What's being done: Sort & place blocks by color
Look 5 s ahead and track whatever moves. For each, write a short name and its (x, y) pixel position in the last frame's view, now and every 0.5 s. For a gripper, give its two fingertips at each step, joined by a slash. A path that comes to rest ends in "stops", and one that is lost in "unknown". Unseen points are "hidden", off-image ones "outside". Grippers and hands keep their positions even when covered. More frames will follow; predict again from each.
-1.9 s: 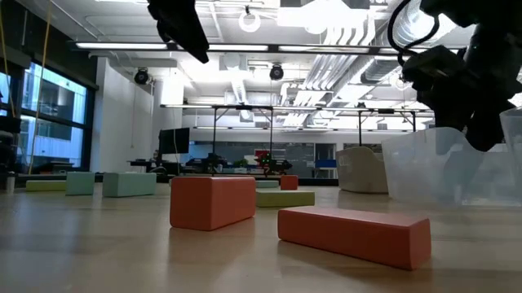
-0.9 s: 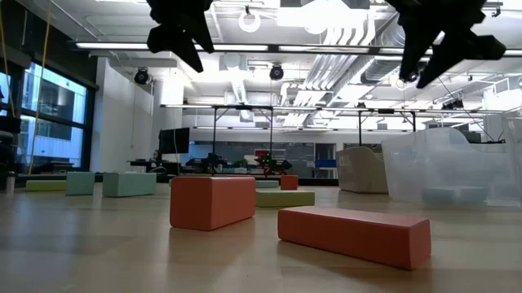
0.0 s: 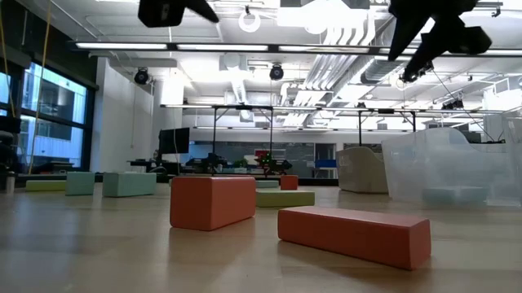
thick red block: (213, 203) (213, 203) (213, 203) (213, 203) (213, 203) (213, 203) (211, 202) (229, 192) (247, 181) (269, 140) (297, 56)
robot's left gripper: (221, 8)/outside (256, 9)/outside (256, 59)/(281, 33) (236, 118)/(266, 99) (213, 163)/(247, 148) (198, 183)/(234, 168) (187, 217)/(225, 207) (199, 216)/(215, 212) (231, 204)/(231, 204) (252, 150)/(253, 149) (290, 47)/(291, 47)
robot's right gripper: (390, 63)/(404, 74) (393, 56)/(401, 69) (392, 60)/(398, 72) (387, 65)/(393, 76) (385, 65)/(391, 76) (385, 65)/(391, 76) (385, 65)/(391, 76) (385, 65)/(391, 76) (385, 65)/(391, 76) (386, 45)/(386, 61) outside/(362, 19)

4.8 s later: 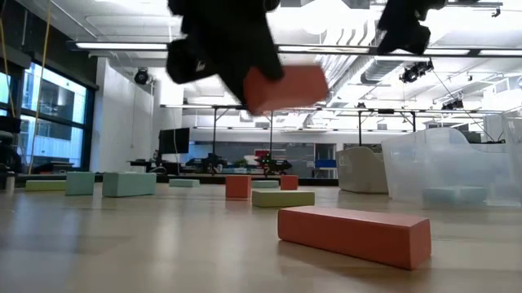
thick red block: (286, 89) (314, 7) hidden hidden hidden hidden hidden (447, 1) hidden hidden hidden
robot's left gripper: (275, 86)/(275, 86) (307, 1)/(307, 0) outside outside outside outside outside (307, 26)/outside (301, 32)/(312, 2) stops
robot's right gripper: (379, 30)/(378, 53) outside outside outside outside outside outside outside outside outside outside

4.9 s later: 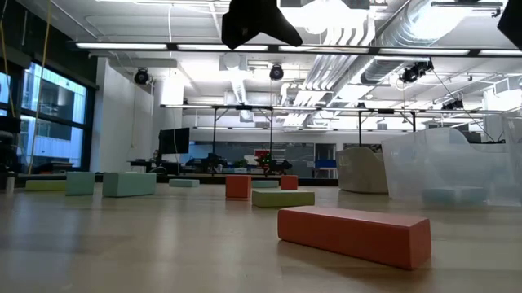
robot's left gripper: (301, 32)/(312, 2) (301, 32)/(312, 2) (301, 32)/(312, 2) (286, 37)/(294, 11) (220, 22)/(223, 4) (178, 11)/outside (161, 27)/(167, 18) (151, 45)/(161, 38) (152, 48)/(164, 42) stops
robot's right gripper: outside outside outside outside outside outside/(368, 10) outside/(305, 18) (284, 7)/(285, 26) (270, 59)/(268, 72) (275, 121)/(266, 130) (285, 167)/(272, 171)

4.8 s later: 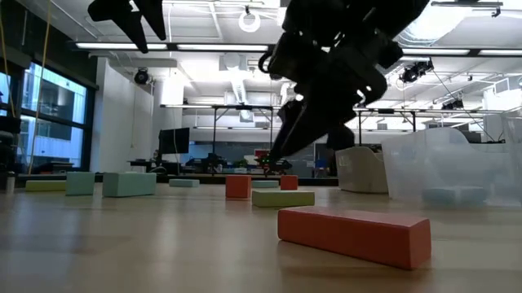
yellow-green block: (283, 199) (283, 199) (283, 198) (282, 197) (283, 183) (290, 130) (320, 110) hidden hidden hidden hidden
robot's left gripper: (151, 48)/(163, 42) (151, 48)/(163, 42) (151, 48)/(163, 42) (151, 48)/(163, 42) (151, 48)/(163, 42) (151, 48)/(163, 42) (151, 48)/(163, 42) (153, 49)/(162, 44) (152, 57)/(161, 56) (148, 61)/(156, 62) (148, 62)/(155, 63)
robot's right gripper: (283, 155)/(271, 161) (287, 176)/(274, 180) (294, 199)/(279, 200) (290, 202)/(284, 202) (288, 183)/(283, 185) (288, 124)/(287, 127) (318, 104)/(319, 105) (369, 121)/(375, 121) (379, 130)/(388, 131) (393, 154)/(401, 153) (401, 170)/(409, 168)

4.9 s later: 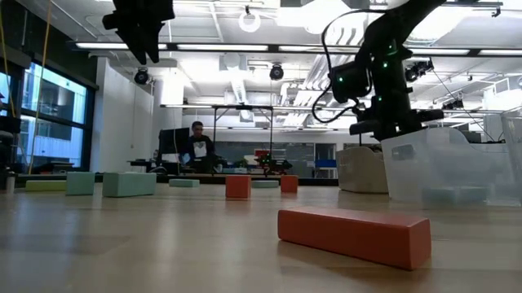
robot's left gripper: (148, 62)/(156, 63) (148, 62)/(155, 63) (148, 62)/(155, 63) (144, 66)/(153, 67) (154, 75)/(163, 74) (188, 107)/(186, 106) (196, 147)/(187, 147) (186, 170)/(178, 170) (188, 171)/(180, 171) (189, 171)/(181, 171) (185, 178)/(176, 179)
robot's right gripper: (400, 167)/(408, 165) (399, 173)/(410, 170) (397, 174)/(412, 170) (385, 159)/(401, 156) (361, 122)/(376, 120) (333, 89)/(346, 89) (329, 87)/(340, 88) stops

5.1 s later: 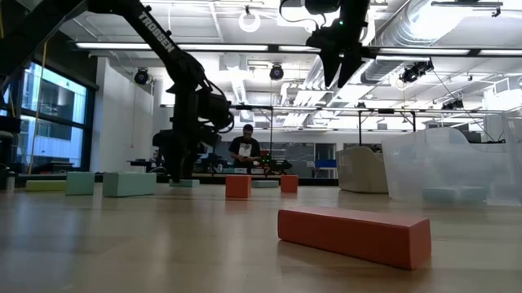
flat light blue block: (184, 183) (187, 183) (196, 181) (216, 172) (257, 135) (281, 93) (289, 80) (293, 77) (297, 77) (308, 83) (339, 83)
robot's left gripper: (184, 181)/(175, 182) (181, 183)/(177, 184) (181, 184)/(181, 184) (205, 173)/(205, 173) (249, 140)/(249, 140) (275, 96)/(275, 96) (281, 86)/(281, 86) (289, 80)/(289, 80) (291, 77)/(291, 77) (289, 79)/(289, 79) (277, 87)/(278, 87)
robot's right gripper: (328, 87)/(340, 88) (328, 87)/(340, 88) (328, 87)/(340, 88) (321, 83)/(332, 88) (310, 76)/(322, 84) (302, 72)/(312, 81) (293, 67)/(303, 77) (295, 69)/(305, 77) (296, 69)/(299, 72) (304, 76)/(306, 78) (331, 79)/(333, 81)

